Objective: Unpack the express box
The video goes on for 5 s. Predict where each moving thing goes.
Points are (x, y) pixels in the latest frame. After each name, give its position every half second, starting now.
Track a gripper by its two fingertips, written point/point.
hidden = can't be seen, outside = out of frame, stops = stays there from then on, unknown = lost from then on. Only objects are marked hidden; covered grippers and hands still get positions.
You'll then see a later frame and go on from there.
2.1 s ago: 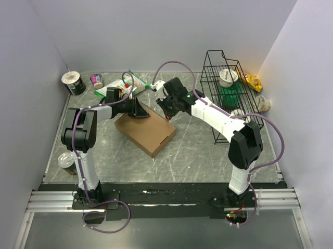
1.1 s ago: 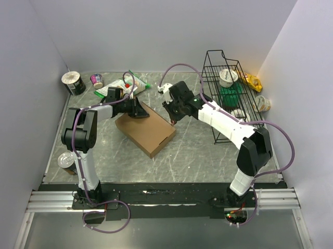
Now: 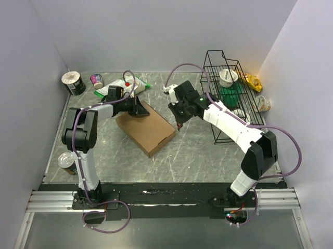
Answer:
brown cardboard box: (146, 129) (144, 126) (144, 126) (144, 126) (146, 126) (145, 127) (142, 128) (137, 128) (121, 135) stops
red box cutter: (180, 124) (196, 123) (189, 97) (185, 98) (186, 102) (185, 104) (186, 106) stops
robot's left gripper: (148, 113)/(148, 113) (146, 108)/(150, 108) (121, 94)/(131, 95) (112, 114)/(122, 113) (119, 121)/(123, 119) (116, 124)/(118, 123) (113, 128)/(115, 127) (109, 133)/(111, 131) (107, 135)/(110, 132) stops
robot's right gripper: (178, 121)/(181, 119) (194, 120)/(197, 118) (189, 94)/(191, 92) (185, 94)/(188, 92) (185, 97)/(188, 96) (185, 101)/(187, 100) stops

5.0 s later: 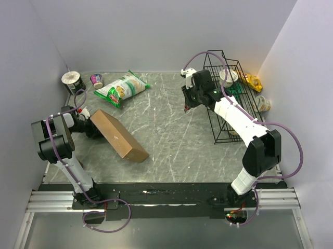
brown cardboard box: (120, 136) (119, 137) (123, 134) (129, 131) stops
red box cutter: (187, 107) (184, 106) (183, 107) (182, 108) (155, 103) (164, 108) (179, 110) (185, 111) (185, 112) stops
robot's left gripper: (106, 135)/(110, 132) (104, 137)/(109, 132) (104, 137)/(108, 133) (107, 137)/(112, 132) (104, 137)/(110, 132) (75, 102)/(86, 118) (124, 93)/(118, 112) (129, 107)/(122, 126) (106, 132)/(106, 137) (127, 161)/(127, 161) (137, 161)/(137, 161)
robot's right gripper: (186, 103)/(189, 102) (182, 103)/(185, 102) (182, 103)/(185, 102) (180, 104)/(183, 103) (156, 97)/(158, 96) (163, 105)/(166, 103) (180, 104)/(182, 103) (186, 108)/(189, 106) (186, 108)/(188, 107) (181, 110)/(183, 108) (181, 109)/(184, 107)

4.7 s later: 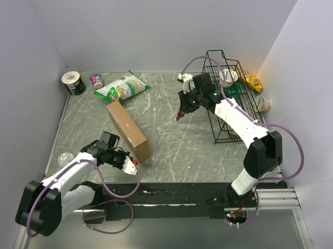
brown cardboard box: (129, 131) (130, 130) (133, 125) (135, 121) (135, 118) (135, 118) (135, 118) (135, 118) (135, 118) (135, 121) (137, 123)
red box cutter: (181, 114) (183, 112) (183, 114) (183, 114) (183, 114) (184, 116) (185, 117) (187, 117) (187, 113) (183, 101) (175, 96)
robot's left gripper: (133, 161)/(133, 161) (140, 157)/(140, 157) (149, 151)/(149, 151) (153, 144)/(153, 144) (155, 137)/(153, 145) (143, 116)/(142, 136) (143, 89)/(146, 106) (138, 101)/(138, 116) (135, 103)/(133, 118) (133, 114)/(134, 125) (136, 112)/(142, 121)
robot's right gripper: (181, 110)/(183, 108) (182, 109)/(185, 107) (183, 110)/(185, 108) (182, 110)/(185, 108) (182, 110)/(184, 109) (182, 115)/(185, 113) (185, 112)/(188, 111) (187, 113)/(190, 111) (188, 112)/(190, 111) (183, 95)/(186, 93) (180, 72)/(184, 71)

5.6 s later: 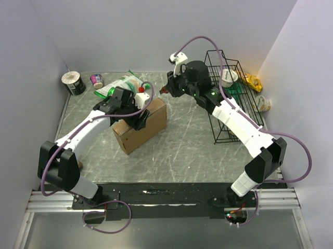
red box cutter: (165, 90) (165, 93) (164, 91) (163, 93) (164, 93) (164, 92) (164, 91) (164, 93) (167, 97) (171, 99) (179, 102)
robot's left gripper: (137, 118)/(145, 126) (137, 118)/(146, 126) (137, 118)/(146, 126) (138, 118)/(146, 126) (138, 118)/(146, 126) (138, 118)/(146, 126) (138, 118)/(146, 126) (138, 119)/(146, 126) (138, 118)/(146, 126) (139, 118)/(147, 125) (142, 116)/(152, 128)
robot's right gripper: (166, 87)/(169, 85) (166, 91)/(168, 90) (164, 88)/(167, 87) (163, 89)/(166, 87) (163, 90)/(166, 89) (163, 89)/(166, 87) (164, 89)/(166, 87) (164, 91)/(167, 89) (165, 95)/(168, 93) (170, 96)/(173, 94) (178, 74)/(181, 73)

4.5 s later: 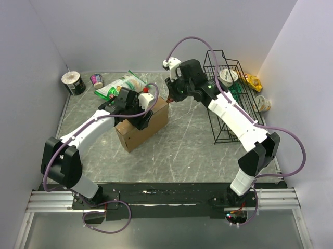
red box cutter: (171, 99) (179, 102) (188, 105) (177, 109) (157, 102) (145, 101) (146, 100) (171, 120) (167, 137) (161, 132) (165, 119)
robot's left gripper: (139, 118)/(147, 125) (142, 116)/(153, 128) (119, 92)/(133, 101) (108, 126)/(121, 132) (124, 132)/(134, 141) (136, 136)/(143, 149) (128, 137)/(134, 154) (100, 98)/(115, 103) (91, 103)/(105, 104) (104, 114)/(115, 119) (106, 122)/(116, 133)
robot's right gripper: (170, 96)/(173, 94) (178, 74)/(181, 73) (187, 102)/(190, 100) (178, 107)/(180, 106) (153, 97)/(156, 96) (138, 98)/(141, 97) (142, 95)/(145, 93) (181, 113)/(184, 111) (165, 136)/(167, 133) (159, 129)/(161, 126) (160, 115)/(162, 113)

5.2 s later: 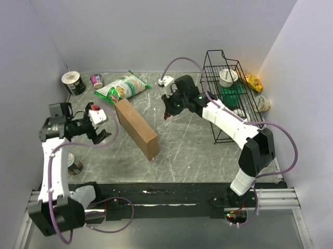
brown cardboard box: (137, 129) (137, 129) (137, 129) (138, 123) (143, 123) (147, 125) (147, 127) (145, 128) (143, 130) stops
red box cutter: (168, 114) (177, 126) (164, 145) (161, 137) (173, 125) (178, 118) (175, 111) (172, 109) (169, 109) (170, 111) (180, 106)
robot's left gripper: (103, 116)/(111, 133) (104, 88)/(116, 101) (98, 88)/(113, 90) (105, 105)/(117, 107) (103, 113)/(117, 117) (109, 127)/(121, 134) (114, 129)/(122, 143) (117, 132)/(125, 143) (115, 135)/(122, 148) (113, 132)/(122, 146) (121, 127)/(130, 140)
robot's right gripper: (166, 111)/(169, 109) (177, 122)/(179, 120) (163, 142)/(164, 140) (159, 133)/(160, 130) (170, 122)/(171, 120) (176, 116)/(178, 113) (171, 111)/(173, 109) (169, 105)/(170, 102) (165, 107)/(167, 105) (166, 108)/(168, 106) (181, 98)/(183, 96)

